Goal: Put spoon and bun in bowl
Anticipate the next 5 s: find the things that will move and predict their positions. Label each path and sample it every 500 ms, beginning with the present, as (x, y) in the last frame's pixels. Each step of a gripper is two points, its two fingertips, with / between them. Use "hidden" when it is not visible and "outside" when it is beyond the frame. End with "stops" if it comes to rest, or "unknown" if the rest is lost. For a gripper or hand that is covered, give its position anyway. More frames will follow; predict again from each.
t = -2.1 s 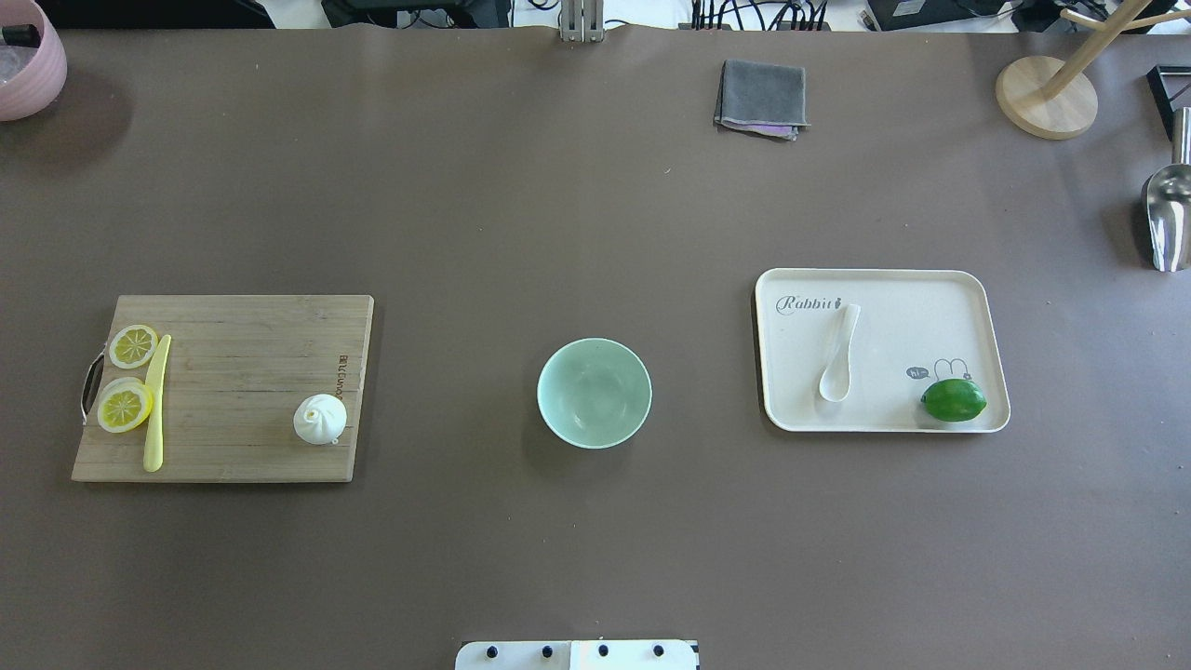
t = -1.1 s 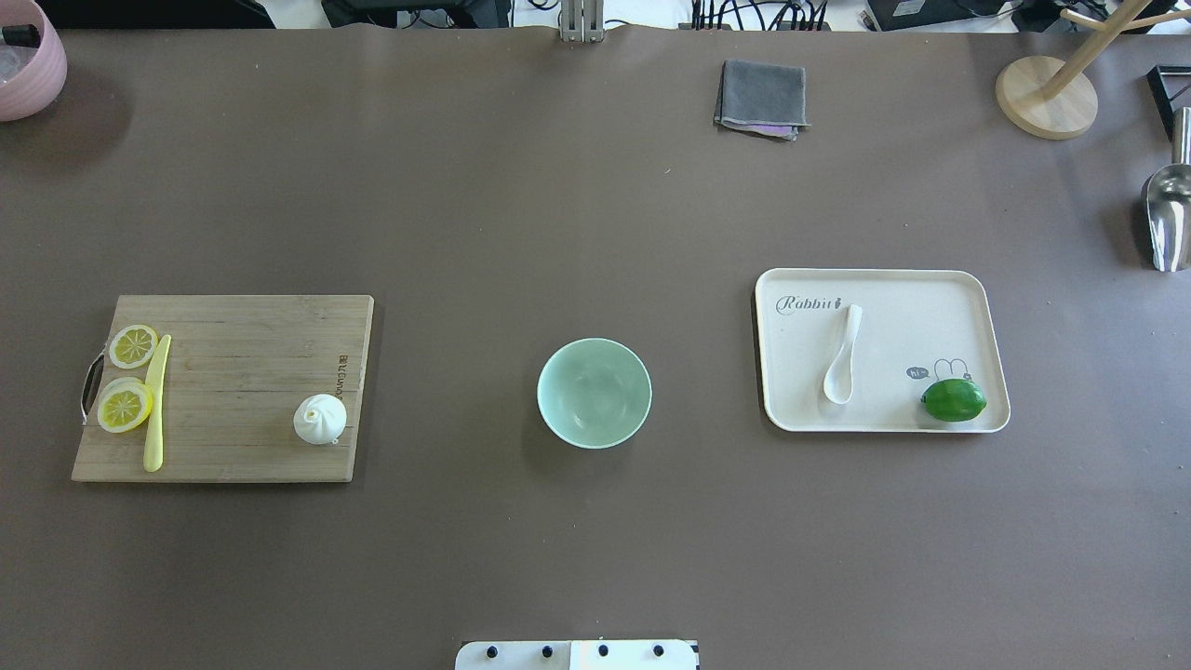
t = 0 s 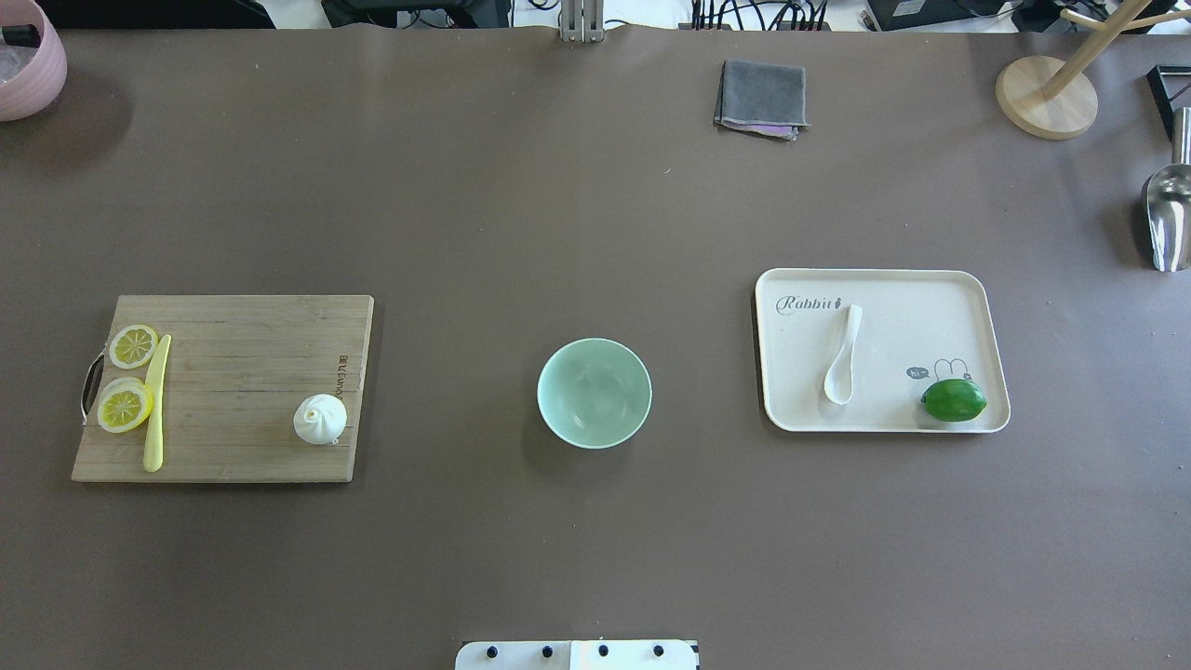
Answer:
robot's left gripper: outside outside outside outside outside (62, 192)/(122, 203) (134, 199)/(193, 212) (144, 197)/(203, 210) (147, 195)/(205, 208) (147, 194)/(206, 207) (181, 198)/(240, 209)
robot's right gripper: outside outside outside (1072, 191)/(1140, 186) (961, 226)/(1025, 227) (887, 250)/(954, 261) (841, 296)/(907, 308) (824, 330)/(889, 341) (827, 335)/(884, 344) (846, 339)/(854, 341) (839, 317)/(845, 319)

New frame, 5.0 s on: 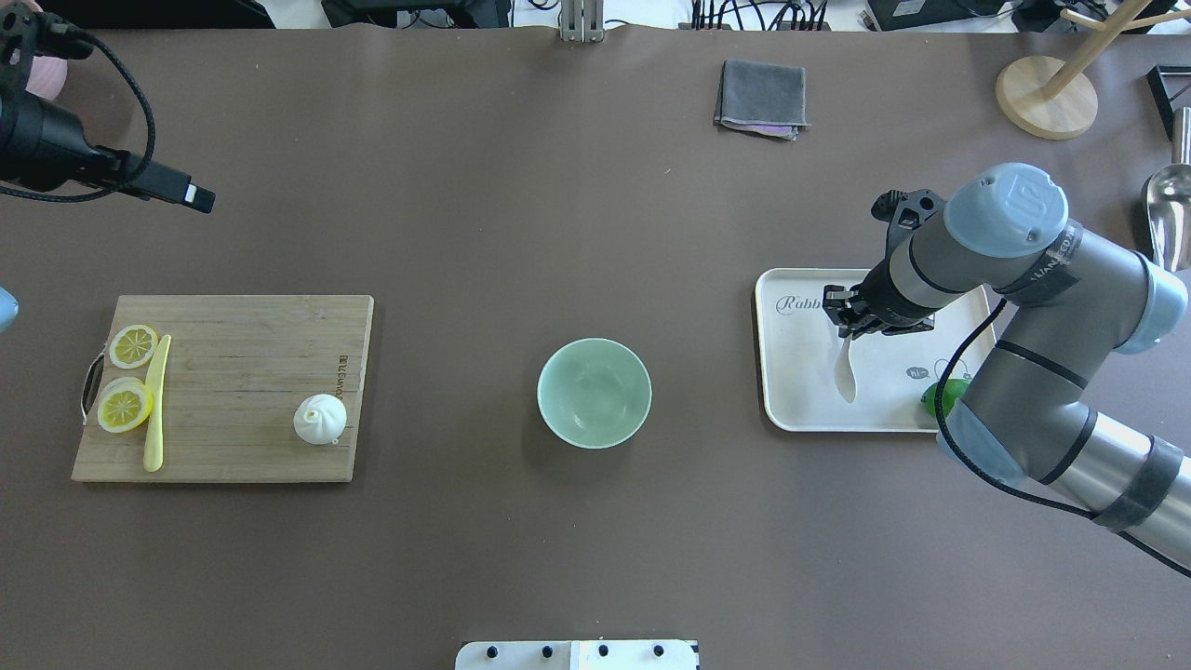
white ceramic spoon: (845, 359) (799, 334) (757, 318) (722, 322) (711, 321) (683, 327) (646, 336) (613, 348) (603, 372) (596, 383) (594, 380)
white steamed bun: (320, 419) (320, 419) (320, 419) (320, 419) (326, 419) (332, 397) (339, 365) (345, 336) (352, 314) (379, 298) (456, 310)
robot's left gripper: (181, 198)/(240, 209) (273, 271)/(335, 285) (282, 342)/(344, 363) (285, 392)/(339, 411) (303, 414)/(333, 423) (319, 411)/(327, 413) (318, 365)/(325, 367) (337, 333)/(342, 334) (345, 307)/(351, 308) (357, 293)/(362, 294) (447, 306)/(452, 307)
robot's right gripper: (839, 317)/(845, 319) (810, 290)/(816, 291) (752, 282)/(757, 284) (720, 283)/(726, 285) (710, 280)/(715, 282) (700, 280)/(706, 282) (642, 296)/(647, 297) (614, 310)/(620, 311) (603, 339)/(609, 340) (580, 335)/(622, 342) (627, 271)/(700, 288)

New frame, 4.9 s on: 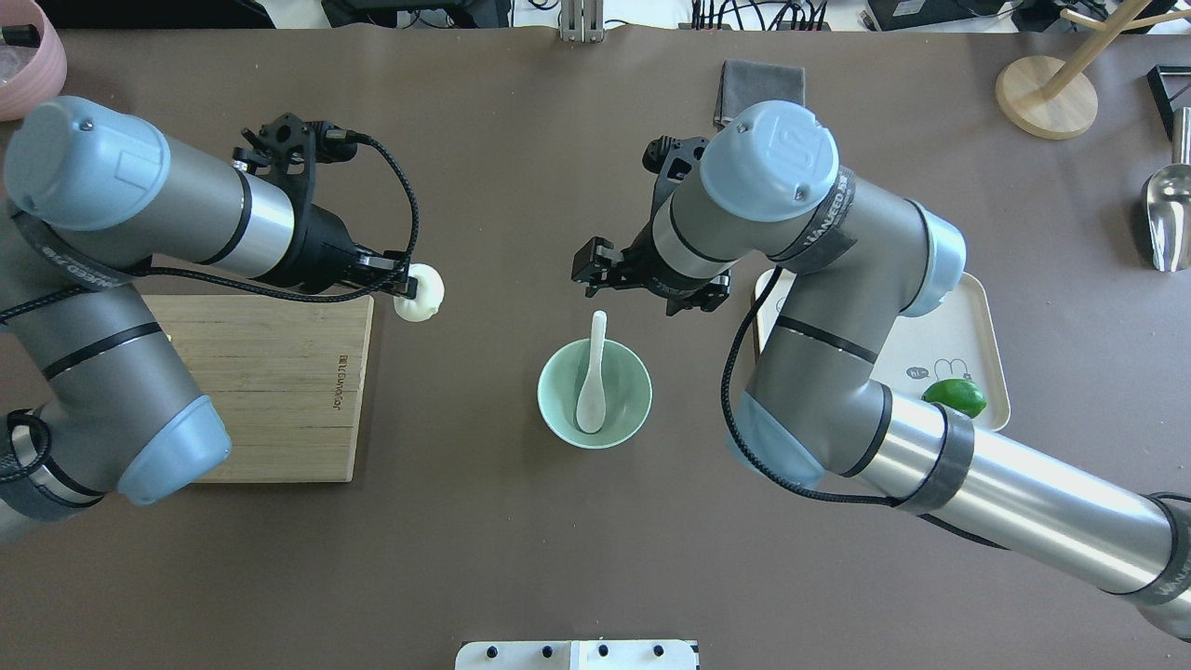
white steamed bun: (419, 292) (547, 354) (587, 381) (598, 410) (601, 424) stops
robot's left gripper: (412, 292)/(418, 292) (538, 348)/(543, 349) (579, 382)/(585, 382) (561, 367)/(607, 370) (416, 253)/(492, 264) (96, 118)/(182, 154) outside outside outside outside outside
robot's right gripper: (595, 289)/(667, 305) (723, 248)/(794, 260) (783, 249)/(853, 252) (827, 214)/(896, 217) (947, 183)/(1016, 182) (1124, 187)/outside outside outside stops

